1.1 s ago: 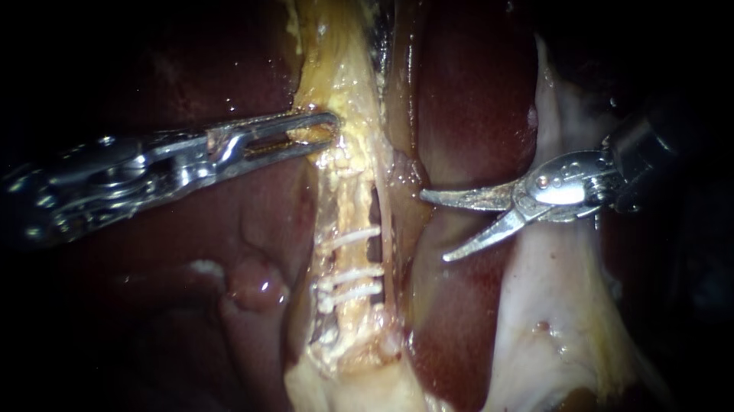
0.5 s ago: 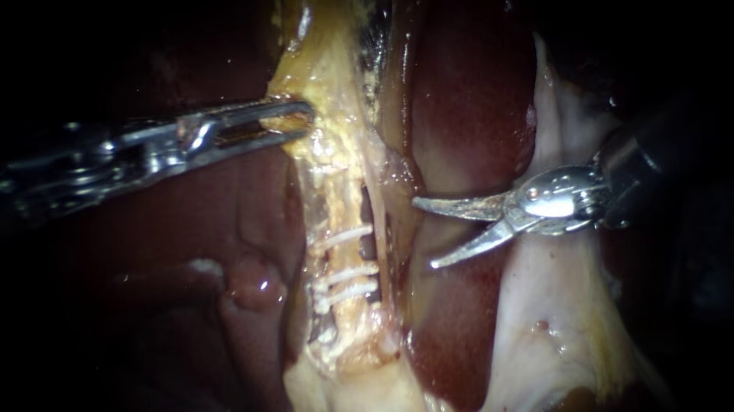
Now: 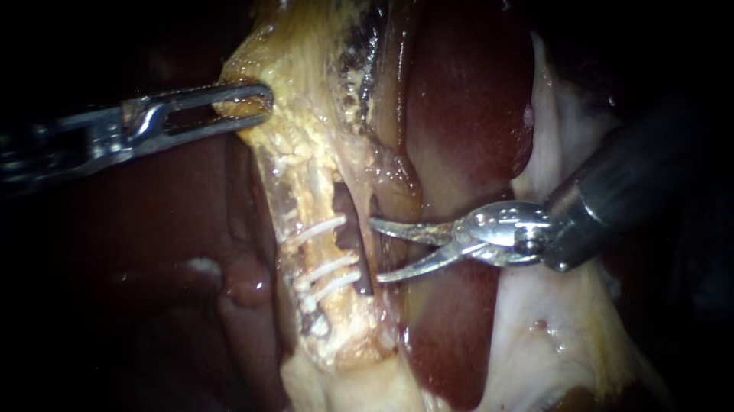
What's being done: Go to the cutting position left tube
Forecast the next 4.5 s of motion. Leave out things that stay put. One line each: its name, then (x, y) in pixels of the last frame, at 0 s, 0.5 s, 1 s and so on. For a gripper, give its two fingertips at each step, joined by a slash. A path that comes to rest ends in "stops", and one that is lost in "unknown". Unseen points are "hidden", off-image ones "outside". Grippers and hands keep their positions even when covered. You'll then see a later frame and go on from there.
pale tube with white clips: (319, 248) (317, 251) (316, 251) (312, 253) (311, 255) (311, 256) (311, 256) stops
right gripper: (369, 222)/(377, 279) (333, 230)/(341, 277) (335, 232)/(333, 274) (320, 243)/(312, 287) (314, 251)/(307, 297) (312, 258)/(307, 305) (310, 264)/(307, 314) (286, 264)/(289, 305) (262, 264)/(271, 296) (243, 263)/(257, 290)

